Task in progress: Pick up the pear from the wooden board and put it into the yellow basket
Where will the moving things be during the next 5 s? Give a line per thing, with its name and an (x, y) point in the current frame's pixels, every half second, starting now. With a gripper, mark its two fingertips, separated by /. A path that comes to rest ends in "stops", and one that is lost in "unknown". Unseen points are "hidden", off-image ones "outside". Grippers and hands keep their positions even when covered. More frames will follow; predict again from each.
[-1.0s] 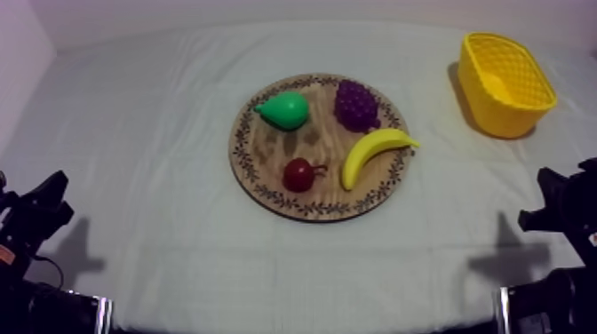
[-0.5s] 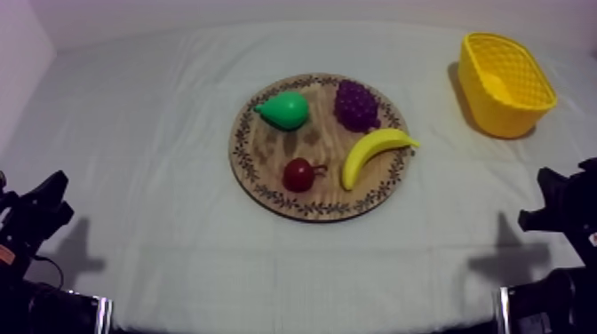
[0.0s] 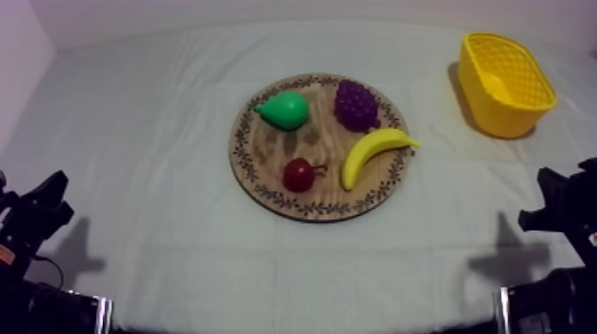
green pear: (285, 110) (285, 110) (285, 110) (285, 110) (285, 110) (285, 110) (285, 110) (285, 110) (285, 110) (285, 113) (315, 44)
right gripper: (521, 219)/(541, 172) (528, 206)/(546, 162) (552, 157)/(562, 118) outside outside (367, 55)/(341, 38) (307, 83)/(290, 70) (285, 103)/(281, 90) (283, 126)/(282, 104) (285, 128)/(285, 106) (315, 59)/(314, 40)

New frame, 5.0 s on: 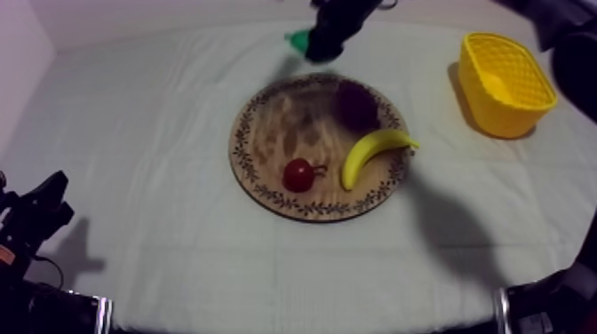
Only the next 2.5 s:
green pear: (315, 44) hidden (500, 33) (500, 74) (497, 98) (494, 98)
right gripper: (315, 59)/(314, 40) outside (489, 39)/(494, 22) (493, 36)/(501, 17) (515, 37)/(515, 19) (539, 113)/(542, 82)

